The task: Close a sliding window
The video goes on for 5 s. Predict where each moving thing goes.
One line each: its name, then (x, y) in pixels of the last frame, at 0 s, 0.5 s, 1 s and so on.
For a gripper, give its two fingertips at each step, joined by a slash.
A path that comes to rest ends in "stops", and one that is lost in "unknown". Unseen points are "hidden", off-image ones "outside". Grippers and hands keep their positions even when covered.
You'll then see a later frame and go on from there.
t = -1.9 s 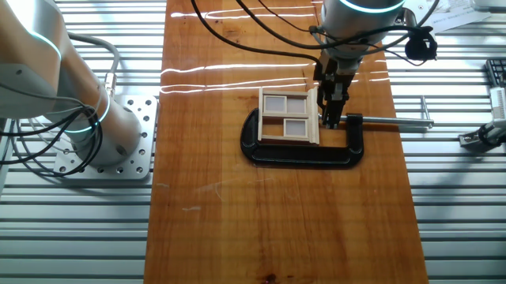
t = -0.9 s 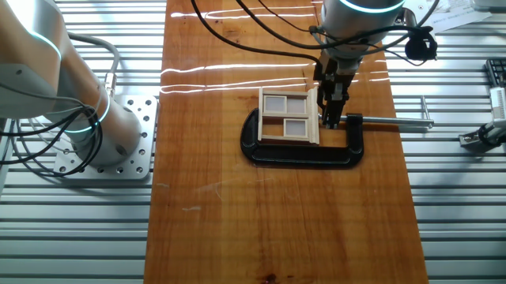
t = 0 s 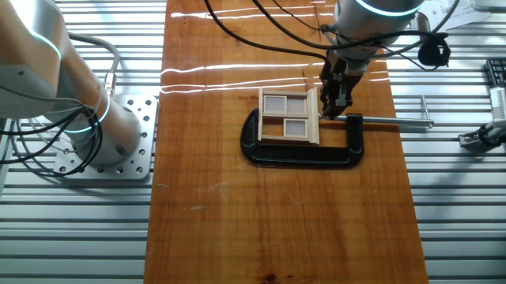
gripper: (324, 87)/(325, 116) (323, 99)/(323, 106) (324, 100)/(324, 100) (323, 98)/(323, 98) (324, 98)/(324, 98) (327, 96)/(327, 96) (319, 100)/(319, 100) (303, 104)/(303, 104) (298, 114)/(298, 114) (296, 119)/(296, 119) (293, 123)/(293, 123)

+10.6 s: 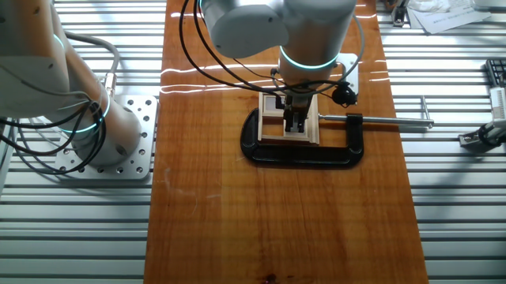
small wooden window sash: (296, 128) (296, 128) (295, 128) (295, 128) (294, 128) (291, 128) (288, 128) (286, 127) (283, 127) stops
gripper: (291, 126)/(291, 126) (291, 126)/(291, 126) (291, 126)/(291, 126) (289, 126)/(289, 126) (287, 125)/(287, 125) (284, 125)/(284, 125) (281, 125)/(281, 125) (278, 125)/(278, 125) (276, 124)/(276, 124) stops

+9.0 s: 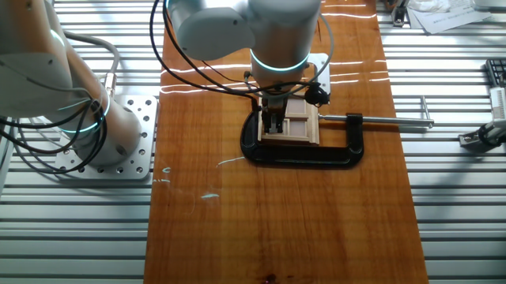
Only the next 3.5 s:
gripper: (270, 126)/(270, 126) (270, 126)/(270, 126) (270, 126)/(270, 126) (269, 126)/(269, 126) (266, 126)/(266, 126) (266, 126)/(266, 126) (281, 125)/(281, 125) (293, 108)/(293, 108)

